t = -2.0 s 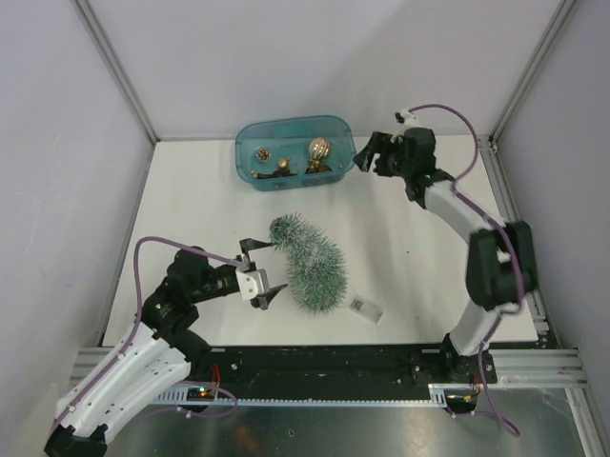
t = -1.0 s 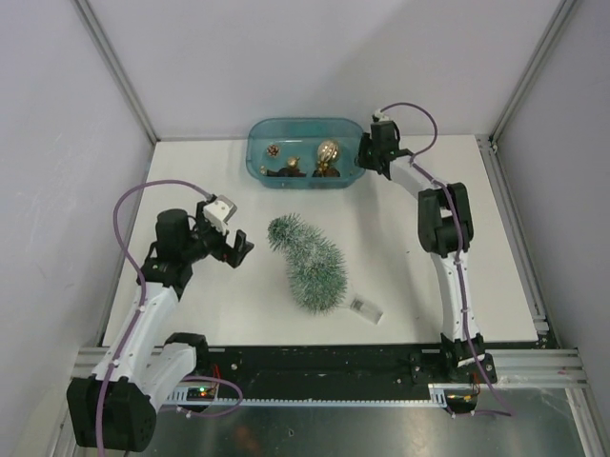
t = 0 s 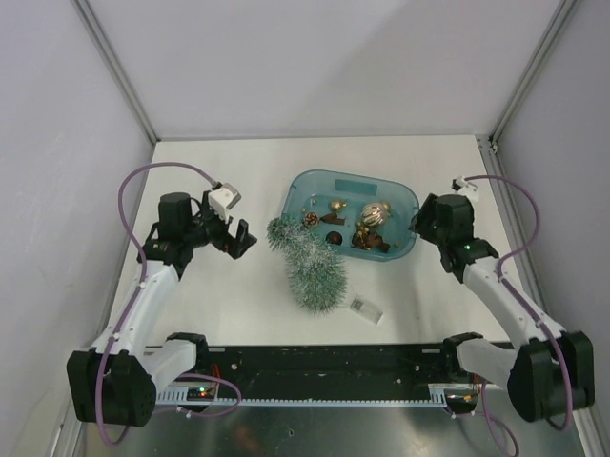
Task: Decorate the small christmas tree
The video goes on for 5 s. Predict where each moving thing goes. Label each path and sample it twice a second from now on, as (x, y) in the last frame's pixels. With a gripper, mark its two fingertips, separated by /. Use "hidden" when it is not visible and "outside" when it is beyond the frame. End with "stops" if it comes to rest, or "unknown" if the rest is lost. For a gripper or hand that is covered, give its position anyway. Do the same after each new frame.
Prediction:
large ribbed gold bauble: (374, 214) (373, 211) (372, 210) (372, 211) (375, 209) (393, 177) (390, 209) (375, 226) (359, 237) (357, 241) (355, 247)
robot's left gripper: (233, 219)/(256, 238) (246, 229)/(267, 246) (250, 226)/(272, 241) (248, 221)/(271, 236) (240, 216)/(264, 230) (238, 215)/(263, 229) (242, 216)/(266, 230) (247, 209)/(270, 224) stops
robot's right gripper: (414, 219)/(431, 227) (369, 203)/(395, 206) (362, 206)/(387, 210) (360, 210)/(384, 213) (366, 206)/(389, 210) (386, 176)/(411, 178) (390, 213)/(411, 209) (358, 248)/(375, 237) (353, 243)/(373, 231) (350, 248)/(369, 236) (348, 256)/(367, 242)

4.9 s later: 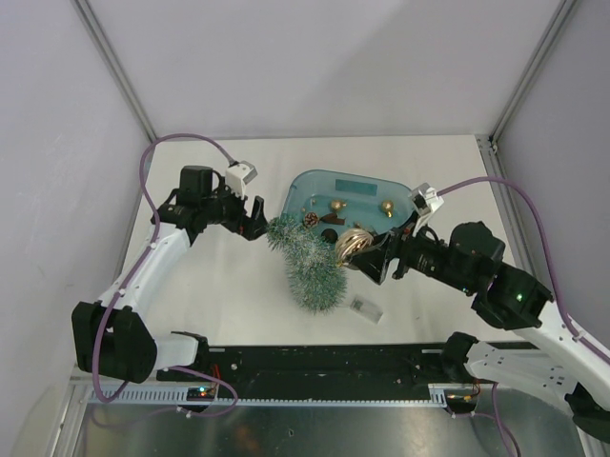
large ribbed gold bauble: (355, 247) (354, 250) (352, 251) (346, 246) (348, 246) (350, 250) (347, 251) (345, 253) (342, 254) (341, 254) (348, 242)
robot's right gripper: (349, 255)/(367, 241) (347, 260)/(365, 245) (346, 259)/(365, 245) (340, 254)/(360, 239) (343, 256)/(363, 240) (344, 260)/(364, 244) (341, 259)/(360, 242) (338, 262)/(357, 244) (336, 264)/(355, 246) (336, 266)/(355, 247) (332, 258)/(352, 239)

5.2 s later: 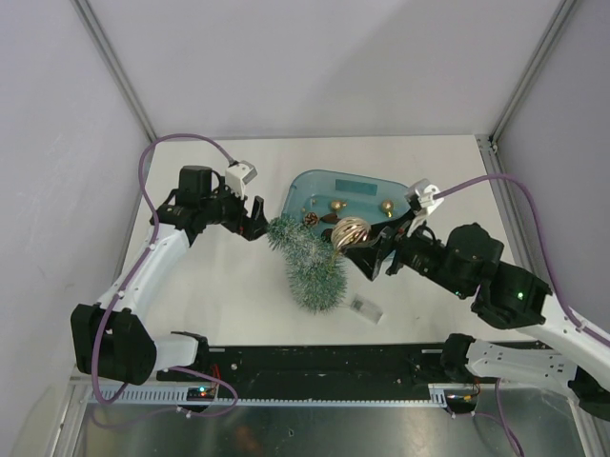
large ribbed gold bauble: (351, 235) (358, 229) (349, 218) (343, 214) (340, 216) (339, 215) (338, 214) (336, 211) (336, 208) (330, 213) (329, 212)
robot's left gripper: (249, 213)/(271, 227) (248, 210)/(271, 224) (246, 192)/(269, 208) (247, 195)/(269, 211) stops
robot's right gripper: (344, 246)/(366, 228) (355, 242)/(377, 224) (344, 227)/(365, 205) (336, 227)/(356, 204) (332, 227)/(351, 205) (334, 227)/(353, 205) (331, 225)/(351, 203) (330, 224)/(349, 202) (330, 220)/(349, 198) (326, 225)/(344, 204) (322, 225)/(340, 204)

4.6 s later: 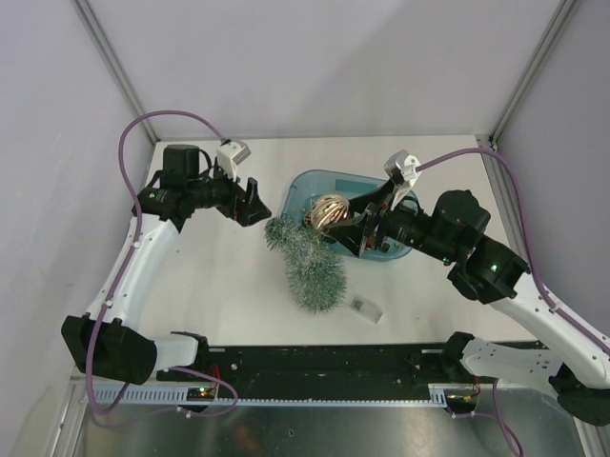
large ribbed gold bauble: (330, 213) (329, 211) (328, 209) (328, 211) (329, 218) (332, 222) (335, 226) (338, 227) stops
robot's left gripper: (249, 196)/(271, 212) (249, 196)/(271, 212) (250, 197)/(271, 213) (250, 197)/(271, 213) (251, 197)/(271, 213) (251, 197)/(271, 213) (251, 197)/(271, 213) (251, 197)/(271, 213) (247, 199)/(269, 214) (228, 196)/(253, 209) (228, 201)/(252, 212)
robot's right gripper: (325, 225)/(343, 204) (321, 226)/(339, 205) (323, 218)/(342, 197) (322, 222)/(340, 202) (324, 226)/(342, 206) (325, 228)/(346, 206) (329, 228)/(351, 206) (337, 221)/(360, 200) (368, 191)/(395, 180) (370, 204)/(393, 206) (372, 210)/(396, 211)

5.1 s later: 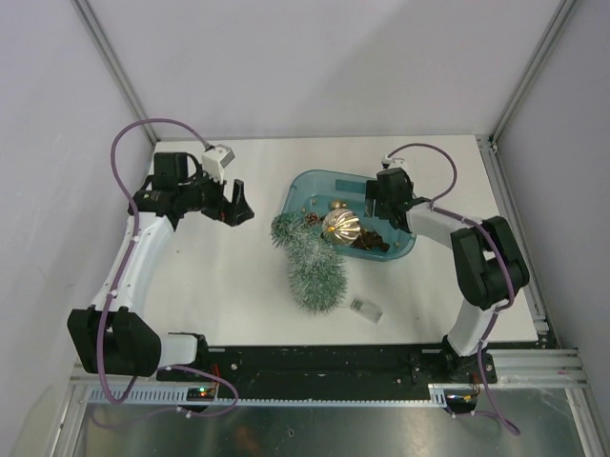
small gold bauble: hidden hidden hidden hidden hidden (399, 247) (388, 283) (386, 285) (389, 275) stops
robot's left gripper: (229, 201)/(253, 213) (229, 206)/(253, 218) (230, 207)/(253, 219) (230, 206)/(253, 219) (231, 210)/(254, 223) stops
robot's right gripper: (372, 208)/(396, 209) (375, 203)/(397, 203) (377, 202)/(395, 202) (384, 201)/(394, 202) (388, 188)/(398, 189) (400, 232)/(408, 233) (388, 276)/(395, 279) (389, 276)/(396, 280) (394, 278)/(406, 285) (401, 275)/(414, 281) (385, 275)/(403, 278)

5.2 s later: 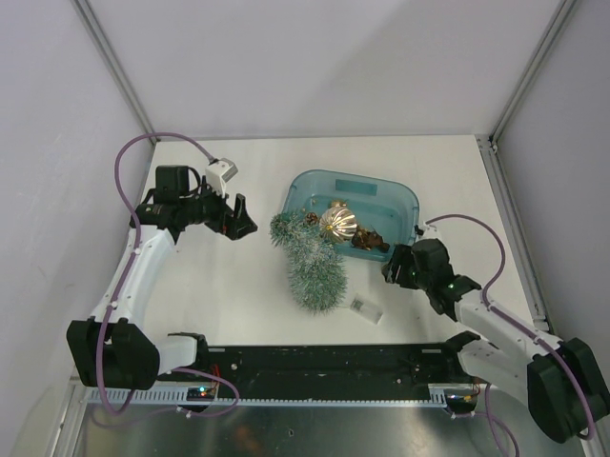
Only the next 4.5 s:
small gold bauble: (387, 270) (387, 270) (384, 267) (381, 266) (375, 277) (367, 282) (358, 284) (351, 289) stops
robot's right gripper: (384, 270)/(402, 273) (384, 269)/(398, 271) (384, 268)/(394, 270) (379, 263)/(386, 261) (378, 283)/(382, 279) (371, 283)/(375, 277) (361, 284)/(365, 278) (354, 292)/(358, 285) stops

